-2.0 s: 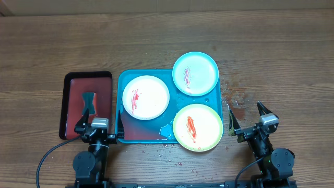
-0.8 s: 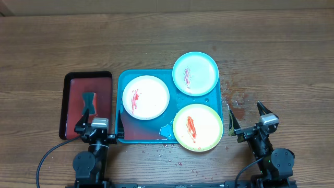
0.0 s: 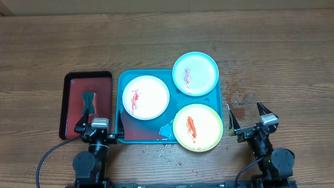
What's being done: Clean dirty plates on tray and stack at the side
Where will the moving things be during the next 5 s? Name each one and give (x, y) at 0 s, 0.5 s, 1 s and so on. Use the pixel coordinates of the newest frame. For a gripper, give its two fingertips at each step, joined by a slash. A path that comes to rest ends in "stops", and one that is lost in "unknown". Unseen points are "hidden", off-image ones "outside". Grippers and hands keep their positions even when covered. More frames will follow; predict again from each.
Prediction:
robot's left gripper: (89, 109)/(118, 111) (92, 109)/(120, 111) (83, 104)/(115, 108) (85, 84)/(117, 88) (89, 71)/(119, 73) (90, 75)/(119, 73) (66, 80)/(96, 73) (69, 86)/(95, 80) (70, 90)/(94, 85) (77, 92)/(90, 90) (79, 98)/(90, 97)
robot's right gripper: (230, 110)/(257, 103) (230, 110)/(256, 103) (235, 108)/(263, 99) (236, 94)/(266, 84) (225, 77)/(251, 71) (199, 71)/(215, 72) (168, 92)/(180, 93) (166, 92)/(174, 92) (170, 96)/(171, 96) stops

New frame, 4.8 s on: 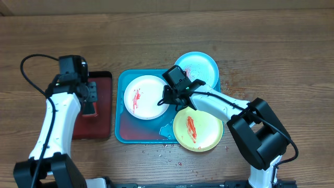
white plate: (147, 97) (147, 97) (147, 97) (147, 97) (147, 98) (146, 100) (146, 103) stops
pink and green sponge: (90, 104) (90, 104) (91, 104) (91, 105) (97, 85) (129, 89) (135, 103) (132, 105) (143, 105) (140, 101) (137, 111)
robot's left gripper: (78, 94)/(89, 93) (88, 104)/(96, 103) (91, 104)/(91, 104) (92, 105)/(92, 105) (98, 84)/(98, 84) (129, 88)/(129, 88) (137, 102)/(137, 102) (136, 101)/(136, 101) (142, 112)/(142, 112) (137, 86)/(137, 86) (139, 110)/(139, 110)
robot's right gripper: (171, 96)/(171, 96) (171, 96)/(171, 96) (171, 96)/(171, 96) (171, 96)/(171, 97) (170, 98)/(170, 98) (169, 100)/(169, 100) stops

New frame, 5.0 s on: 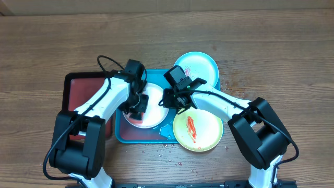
white plate: (146, 105) (146, 103) (149, 105) (150, 93) (150, 80) (151, 85) (152, 89) (153, 93) (151, 100) (146, 102) (151, 101)
pink and green sponge: (137, 111) (134, 91) (112, 80) (97, 79) (82, 77) (83, 77) (83, 78) (84, 78) (85, 76) (90, 75) (115, 82)
robot's left gripper: (139, 110)/(139, 110) (131, 91)/(131, 91) (109, 76)/(109, 76) (80, 74)/(80, 74) (81, 75)/(81, 75) (81, 75)/(81, 75) (81, 75)/(81, 75) (82, 75)/(82, 75) (84, 73)/(84, 73) (89, 71)/(90, 71) (110, 75)/(111, 75)
robot's right gripper: (169, 103)/(169, 103) (169, 103)/(169, 103) (173, 106)/(173, 106) (172, 87)/(172, 87) (170, 84)/(170, 84) (166, 81)/(166, 81) (166, 84)/(166, 84) (175, 103)/(176, 103) (163, 109)/(175, 108) (169, 99)/(170, 99) (177, 106)/(177, 106)

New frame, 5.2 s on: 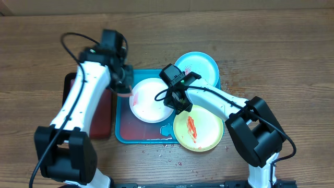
white plate: (152, 100) (152, 100) (152, 101) (152, 99) (152, 100) (151, 100) (150, 104) (149, 103) (148, 109) (148, 107) (153, 107)
pink and green sponge: (124, 85) (138, 99) (156, 113) (143, 103) (139, 103) (137, 98) (147, 113) (138, 103) (140, 116) (133, 94) (111, 79)
robot's left gripper: (126, 83)/(127, 83) (137, 98)/(137, 98) (154, 115)/(154, 115) (134, 98)/(134, 98) (154, 115)/(154, 115) (136, 90)/(136, 90) (145, 119)/(145, 119) (135, 96)/(135, 96) (143, 120)/(144, 120) (131, 90)/(131, 90) (110, 78)/(110, 78)
robot's right gripper: (176, 106)/(176, 106) (176, 105)/(176, 105) (176, 105)/(176, 105) (175, 105)/(175, 105) (175, 105)/(176, 105) (175, 106)/(175, 106) (173, 108)/(174, 108) (173, 109)/(173, 109) (172, 111)/(172, 111) (171, 110)/(171, 110) (179, 103)/(179, 103)

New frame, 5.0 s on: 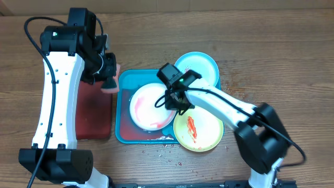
white plate: (153, 107) (155, 80) (150, 70) (149, 80) (173, 76) (245, 76) (249, 96) stops
yellow-green plate: (198, 127) (198, 127) (198, 127) (198, 127) (198, 127) (198, 127) (198, 127) (198, 127) (198, 127) (192, 123) (175, 117)
pink and green sponge: (111, 79) (98, 76) (94, 74) (94, 74) (94, 74) (94, 74) (94, 73) (94, 73) (94, 73) (100, 76) (114, 84)
robot's left gripper: (110, 78)/(110, 78) (97, 74)/(97, 74) (93, 72)/(93, 72) (93, 72)/(93, 72) (93, 72)/(94, 72) (93, 71)/(94, 71) (93, 71)/(94, 71) (93, 70)/(93, 70) (93, 70)/(93, 70) (93, 70)/(93, 70) (98, 70)/(98, 70)
robot's right gripper: (179, 103)/(179, 103) (183, 82)/(183, 82) (177, 78)/(177, 78) (175, 83)/(175, 83) (204, 77)/(204, 77) (272, 94)/(272, 94) (263, 111)/(268, 116) (236, 108)/(242, 112) (221, 127)/(223, 127) (224, 133)/(224, 133) (185, 103)/(185, 103)

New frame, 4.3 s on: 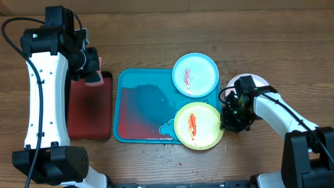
yellow-green plate: (199, 126) (182, 120) (165, 114) (151, 109) (151, 108) (151, 108) (151, 107) (151, 110) stops
pink and green sponge: (94, 73) (108, 80) (122, 88) (136, 96) (146, 104) (157, 112) (146, 102) (155, 111) (151, 105) (156, 106) (141, 108)
robot's left gripper: (93, 70)/(93, 70) (94, 70)/(94, 70) (113, 75)/(114, 75) (136, 95)/(136, 95) (139, 104)/(140, 104) (158, 113)/(158, 113) (136, 93)/(136, 93) (152, 115)/(152, 115) (147, 98)/(148, 98) (156, 109)/(156, 109) (132, 105)/(132, 105)
robot's right gripper: (222, 130)/(222, 130) (206, 108)/(206, 108) (173, 115)/(176, 116) (173, 109)/(179, 111) (174, 110)/(174, 110) stops

